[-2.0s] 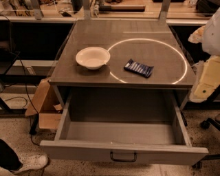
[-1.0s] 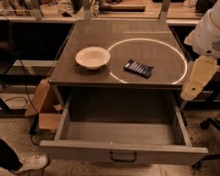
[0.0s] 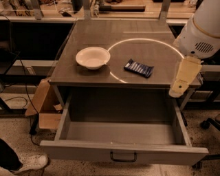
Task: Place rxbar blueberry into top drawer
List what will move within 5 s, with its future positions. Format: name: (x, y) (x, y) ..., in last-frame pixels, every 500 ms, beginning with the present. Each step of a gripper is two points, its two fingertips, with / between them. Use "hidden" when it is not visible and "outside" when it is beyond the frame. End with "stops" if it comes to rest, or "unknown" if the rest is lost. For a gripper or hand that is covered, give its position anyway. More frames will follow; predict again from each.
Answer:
robot gripper: (174, 95)/(179, 65) (154, 90)/(157, 62) (152, 90)/(155, 63) (149, 90)/(151, 65) (145, 88)/(147, 65) (141, 86)/(143, 64) (136, 83)/(140, 62) (137, 81)/(140, 61) (137, 80)/(140, 61) stops

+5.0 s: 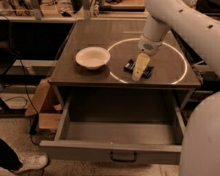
dark blue snack bar: (139, 68) (139, 68) (139, 68) (139, 68) (139, 68) (139, 69) (138, 69) (138, 69) (138, 67) (144, 64) (150, 72)
robot gripper: (135, 79)/(139, 60) (137, 82)/(141, 63) (138, 83)/(141, 64) (138, 82)/(142, 64) (138, 81)/(142, 64) (140, 78)/(142, 66) (141, 75)/(143, 68) (141, 74)/(143, 68) (141, 73)/(143, 66) (146, 70)/(149, 64) (153, 79)/(156, 72)

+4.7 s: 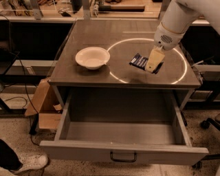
dark blue snack bar: (146, 64) (151, 76) (154, 81) (154, 85) (154, 92) (150, 102) (147, 112) (141, 118) (137, 120) (135, 122) (133, 123)
robot gripper: (149, 70)/(151, 64) (155, 84)/(158, 76) (158, 89)/(161, 82) (158, 93)/(161, 86) (157, 101)/(160, 95) (153, 111)/(156, 104) (150, 121)/(153, 114) (143, 126)/(146, 120) (139, 128)/(143, 122) (137, 130)/(140, 124) (135, 131)/(138, 125)

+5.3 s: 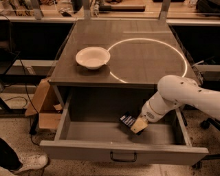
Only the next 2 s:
robot gripper: (134, 131)/(137, 125) (134, 134)/(138, 127) (134, 134)/(138, 128) (134, 134)/(138, 127) (132, 135)/(139, 123)

